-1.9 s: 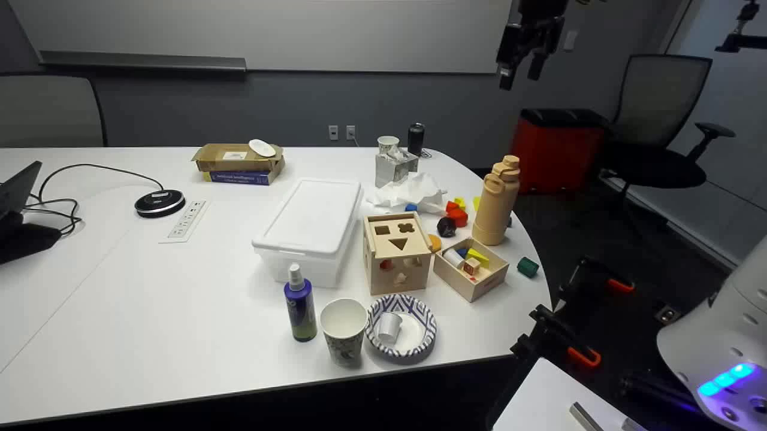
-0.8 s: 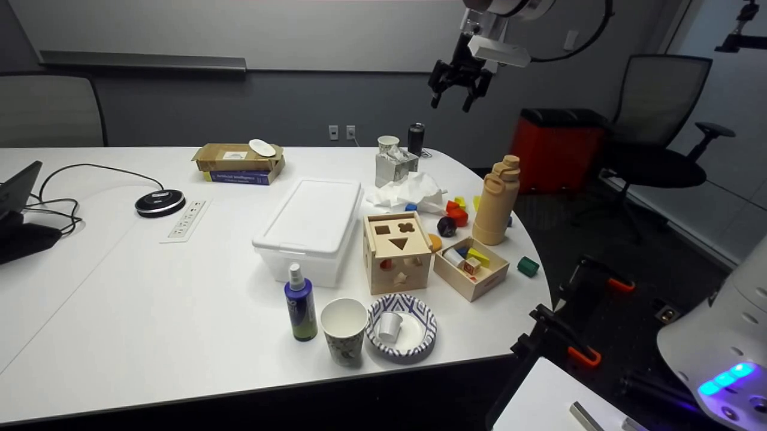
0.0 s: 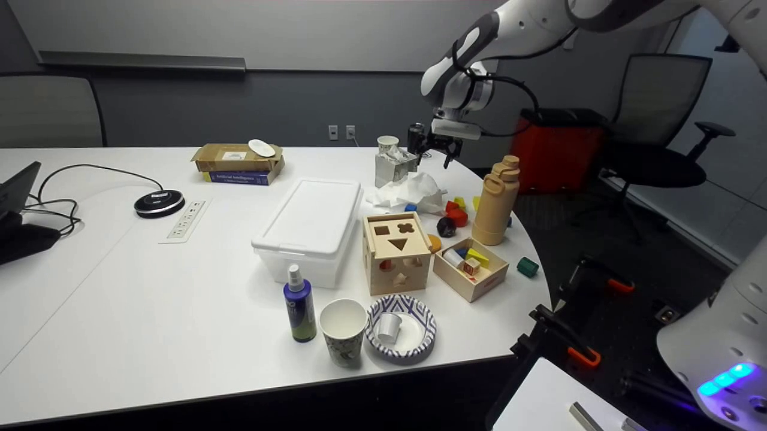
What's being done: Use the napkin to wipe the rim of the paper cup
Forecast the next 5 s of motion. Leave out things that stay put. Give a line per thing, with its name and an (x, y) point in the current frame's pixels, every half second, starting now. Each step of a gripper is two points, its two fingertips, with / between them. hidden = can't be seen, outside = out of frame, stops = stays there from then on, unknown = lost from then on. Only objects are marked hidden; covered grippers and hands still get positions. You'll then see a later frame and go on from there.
white paper napkin: (417, 192) (417, 192) (418, 194) (418, 195) (413, 190) (421, 185) (428, 180) (437, 179) (470, 236) (480, 286) (440, 315)
gripper: (445, 167)/(420, 164) (431, 188)/(411, 187) (423, 193)/(417, 193) (419, 196)/(419, 196) (409, 177)/(409, 177) (397, 147)/(397, 147) (397, 137)/(396, 137) (439, 151)/(439, 151) (484, 200)/(484, 201) (496, 260)/(496, 260) (440, 290)/(439, 290)

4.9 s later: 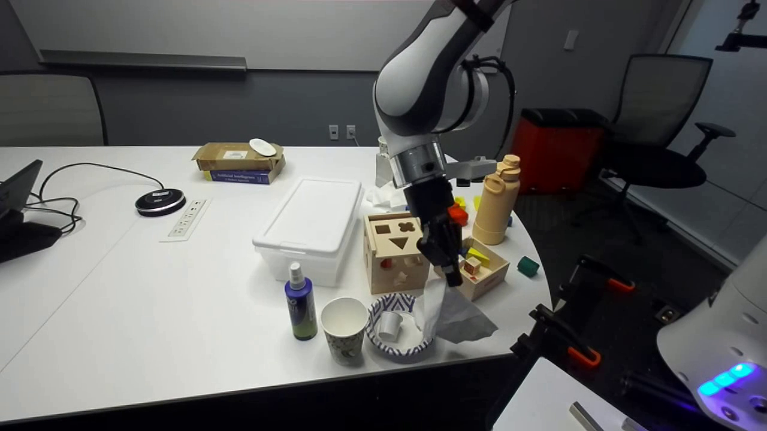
white paper napkin: (453, 312) (405, 322) (368, 325) (350, 325) (349, 329) (353, 335) (355, 334) (356, 333) (356, 338) (356, 344) (350, 336)
gripper: (457, 284)/(457, 284) (397, 296)/(396, 296) (360, 295)/(360, 295) (327, 286)/(327, 286) (340, 291)/(340, 292) (350, 297)/(350, 297) (359, 309)/(358, 310) (355, 308)/(355, 308) (352, 313)/(352, 313) (350, 325)/(349, 326) (338, 310)/(337, 311)

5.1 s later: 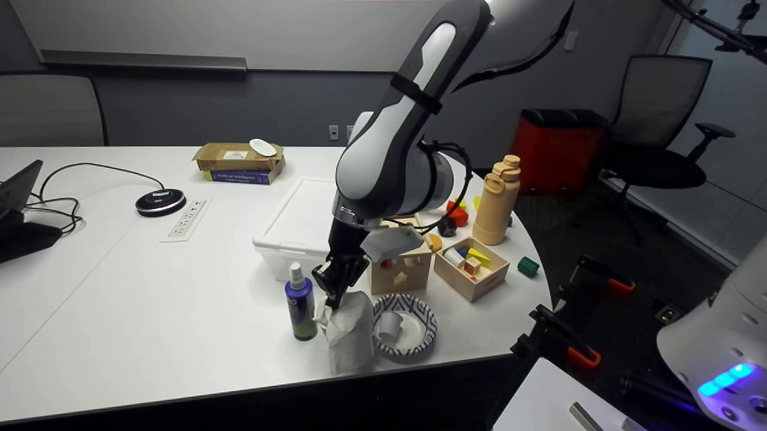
white paper napkin: (348, 332) (341, 329) (354, 334) (354, 335) (349, 334) (344, 331) (342, 334) (339, 336) (337, 320) (348, 323) (331, 329)
gripper: (333, 306)/(333, 306) (334, 302)/(333, 302) (358, 310)/(358, 310) (350, 316)/(350, 316) (341, 301)/(341, 302) (353, 301)/(353, 301) (359, 313)/(359, 313) (344, 303)/(344, 304) (353, 290)/(353, 290) (367, 301)/(366, 301) (352, 306)/(352, 306)

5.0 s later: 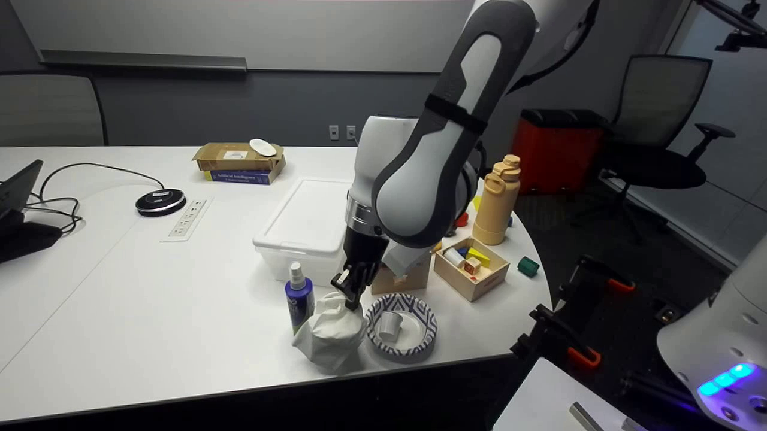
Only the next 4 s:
white paper napkin: (331, 329) (330, 328) (333, 315) (341, 284) (350, 186) (380, 127) (419, 142) (427, 171) (425, 193)
gripper: (352, 306)/(352, 306) (351, 302)/(350, 302) (347, 289)/(347, 290) (348, 259)/(348, 259) (362, 158)/(362, 158) (392, 103)/(391, 103) (425, 119)/(425, 119) (429, 144)/(423, 143) (429, 124)/(407, 121)

